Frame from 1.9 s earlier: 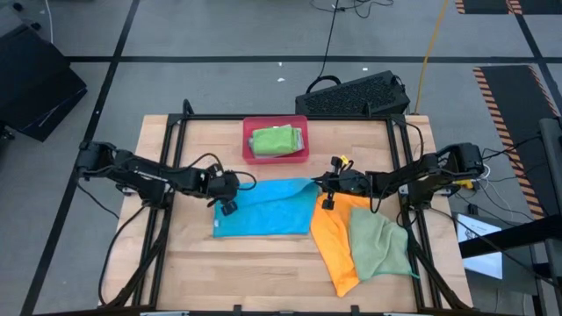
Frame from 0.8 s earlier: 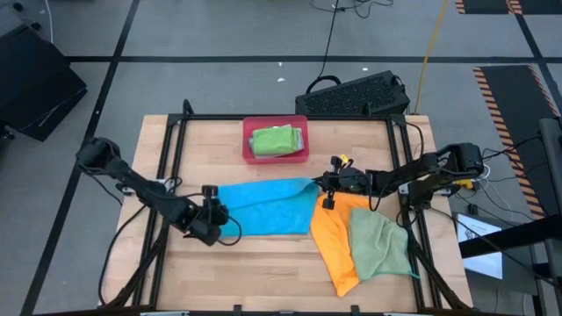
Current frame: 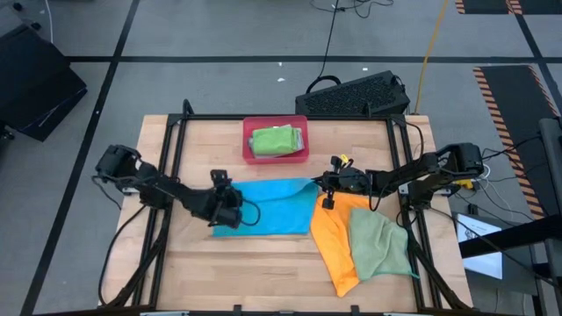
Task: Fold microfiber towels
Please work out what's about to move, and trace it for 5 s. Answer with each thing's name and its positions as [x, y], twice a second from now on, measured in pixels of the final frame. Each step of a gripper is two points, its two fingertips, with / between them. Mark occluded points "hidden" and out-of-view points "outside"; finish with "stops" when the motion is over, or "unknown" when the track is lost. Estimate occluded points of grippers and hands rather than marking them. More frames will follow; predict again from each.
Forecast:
robot's left gripper: [231, 178]/[232, 187] [239, 172]/[241, 180] [232, 182]/[234, 191] [237, 177]/[239, 188] [235, 175]/[238, 185] [233, 173]/[235, 181] [237, 180]/[237, 180] [236, 174]/[237, 183] [239, 179]/[239, 180] [229, 167]/[229, 167] [226, 203]/[226, 203]
robot's right gripper: [310, 180]/[310, 180] [311, 178]/[311, 177] [309, 179]/[309, 179] [309, 179]/[309, 179] [309, 179]/[309, 179] [309, 179]/[309, 179] [309, 179]/[309, 179] [309, 179]/[309, 179] [309, 179]/[309, 178] [305, 171]/[305, 171] [305, 194]/[305, 194]

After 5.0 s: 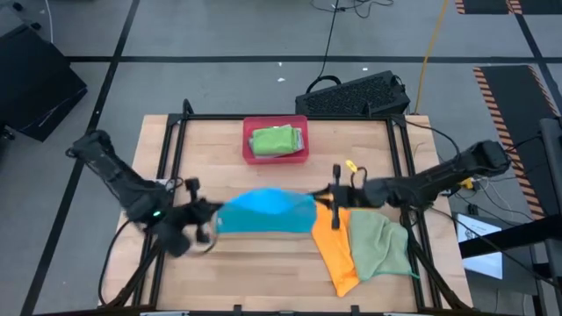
blue microfiber towel: [266, 212] [265, 254] [247, 216] [254, 233] [238, 241] [239, 233] [255, 225] [246, 225] [246, 225] [245, 222] [241, 220]
robot's left gripper: [226, 203]/[226, 203] [205, 224]/[205, 224] [197, 195]/[197, 195] [209, 242]/[208, 242] [199, 202]/[199, 202] [202, 204]/[202, 204] [202, 203]/[202, 203] [201, 212]/[201, 212] [203, 218]/[203, 218] [193, 211]/[193, 211] [183, 204]/[184, 204]
robot's right gripper: [305, 194]/[305, 194] [315, 210]/[315, 210] [286, 195]/[286, 195] [288, 227]/[288, 227] [270, 211]/[271, 210] [264, 184]/[264, 184] [285, 195]/[285, 195] [258, 195]/[258, 195] [257, 199]/[257, 198] [271, 168]/[271, 168] [274, 175]/[274, 175]

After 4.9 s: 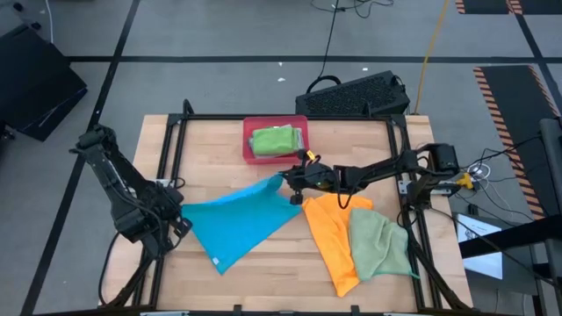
blue microfiber towel: [241, 221] [244, 214] [246, 217] [248, 219] [249, 221] [248, 222] [248, 222] [248, 222] [248, 222] [237, 232] [228, 240]
robot's left gripper: [180, 206]/[181, 206] [184, 206]/[185, 206] [193, 216]/[193, 217] [205, 235]/[205, 236] [203, 241]/[203, 242] [211, 250]/[211, 250] [217, 254]/[218, 255] [220, 254]/[223, 260] [219, 245]/[225, 255] [215, 242]/[218, 247] [199, 242]/[200, 245]
robot's right gripper: [279, 173]/[279, 173] [272, 161]/[272, 160] [274, 168]/[274, 168] [281, 176]/[281, 175] [283, 184]/[283, 183] [283, 184]/[283, 184] [282, 177]/[282, 177] [282, 184]/[281, 180] [287, 190]/[286, 184] [295, 197]/[294, 190] [282, 230]/[281, 223]

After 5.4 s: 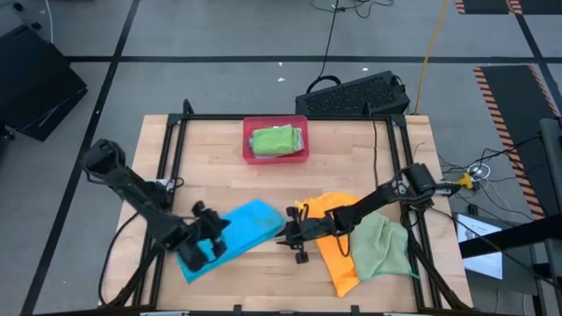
blue microfiber towel: [228, 240] [228, 240] [230, 240] [231, 240] [232, 240] [231, 240] [235, 231] [238, 225] stops
robot's left gripper: [229, 222]/[230, 222] [236, 223]/[237, 224] [233, 222]/[233, 222] [243, 226]/[243, 226] [261, 222]/[261, 222] [245, 236]/[245, 237] [242, 218]/[242, 218] [254, 223]/[254, 223] [268, 243]/[268, 248] [280, 252]/[279, 265] [282, 246]/[282, 247]
robot's right gripper: [276, 243]/[275, 237] [272, 238]/[271, 235] [280, 234]/[280, 231] [288, 234]/[288, 231] [292, 223]/[292, 220] [273, 218]/[272, 215] [274, 240]/[274, 237] [285, 238]/[284, 235] [291, 242]/[290, 237] [291, 249]/[290, 240] [291, 251]/[290, 241]

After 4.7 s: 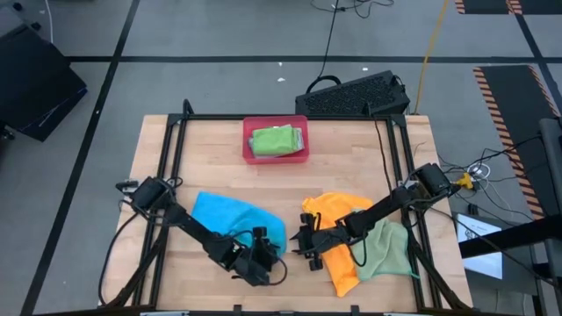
robot's left gripper: [279, 247]/[280, 258] [283, 240]/[283, 241] [273, 225]/[273, 226] [274, 224]/[275, 226] [277, 225]/[278, 227] [272, 229]/[273, 231] [271, 227]/[273, 230] [274, 227]/[275, 229] [276, 225]/[277, 227] stops
robot's right gripper: [292, 251]/[290, 241] [290, 251]/[288, 241] [283, 243]/[282, 235] [277, 231]/[277, 220] [278, 228]/[278, 227] [288, 238]/[287, 237] [291, 243]/[290, 235] [288, 250]/[289, 240] [287, 246]/[289, 239] [284, 236]/[285, 235] [281, 230]/[289, 217]

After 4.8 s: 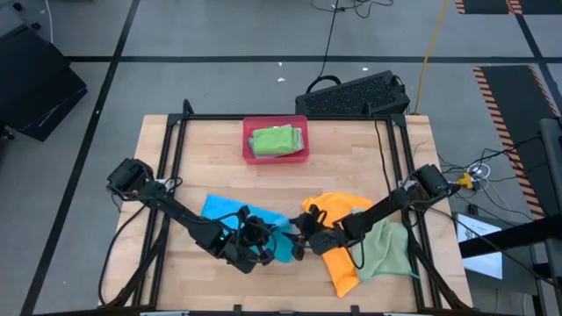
blue microfiber towel: [247, 227] [247, 228] [248, 228] [256, 230] [262, 232] stops
robot's left gripper: [276, 225]/[277, 227] [278, 224]/[279, 226] [278, 226]/[279, 228] [278, 235]/[279, 237] [285, 244]/[285, 246] [288, 242]/[288, 244] stops
robot's right gripper: [282, 233]/[287, 222] [283, 224]/[290, 214] [288, 225]/[289, 223] [299, 231]/[299, 231] [307, 233]/[308, 226] [303, 252]/[305, 242] [301, 245]/[305, 236] [295, 240]/[300, 232] [296, 236]/[296, 236] [301, 257]/[301, 254] [299, 254]/[301, 246]

